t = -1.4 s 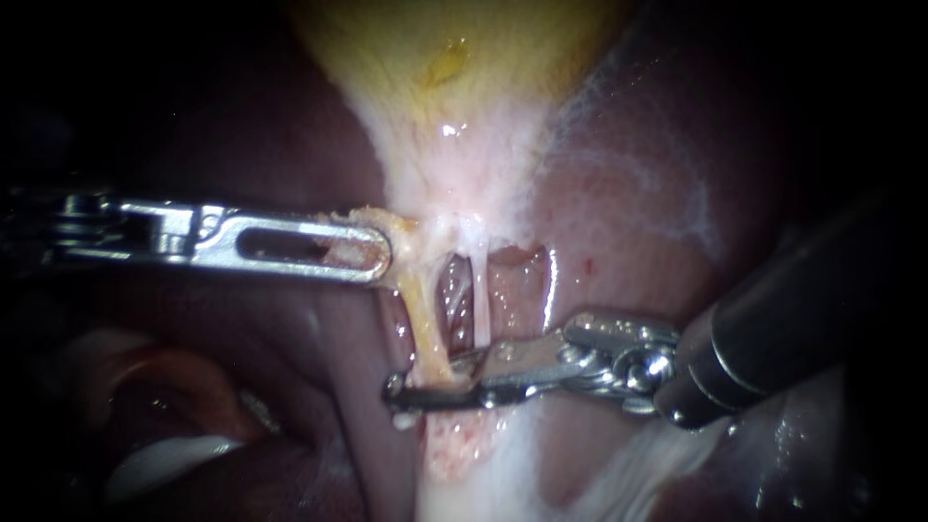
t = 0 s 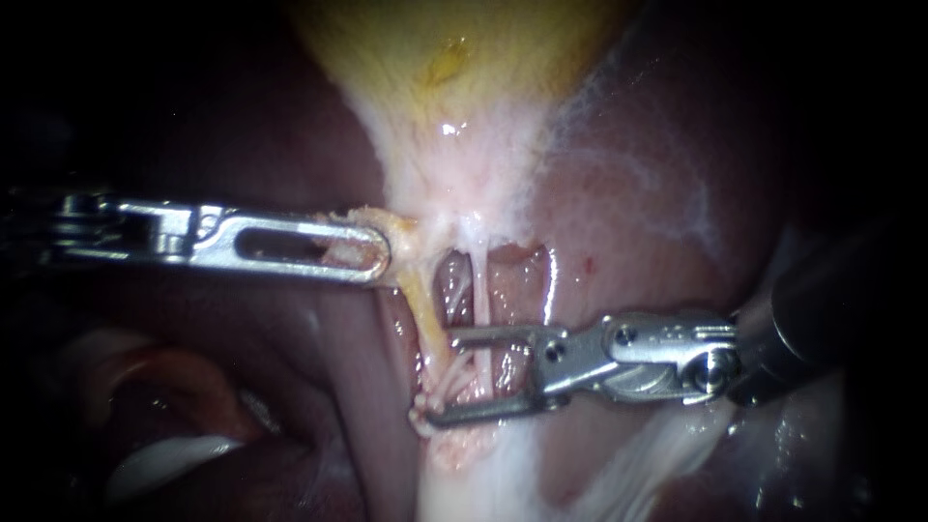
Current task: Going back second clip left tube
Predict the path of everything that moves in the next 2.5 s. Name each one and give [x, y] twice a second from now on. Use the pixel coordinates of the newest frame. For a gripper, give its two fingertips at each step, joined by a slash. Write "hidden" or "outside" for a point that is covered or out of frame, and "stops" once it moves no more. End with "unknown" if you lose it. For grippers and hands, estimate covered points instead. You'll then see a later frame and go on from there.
white surgical clip: [445, 384] [448, 373] [425, 380] stops
left gripper: [390, 255]/[384, 246] [390, 255]/[384, 246] [390, 255]/[384, 246] [394, 255]/[388, 246] [414, 252]/[407, 243] [429, 249]/[422, 241]
right gripper: [451, 336]/[429, 419] [463, 311]/[448, 396] [507, 266]/[504, 355] [559, 250]/[561, 344] [563, 250]/[565, 344] [567, 251]/[568, 344]

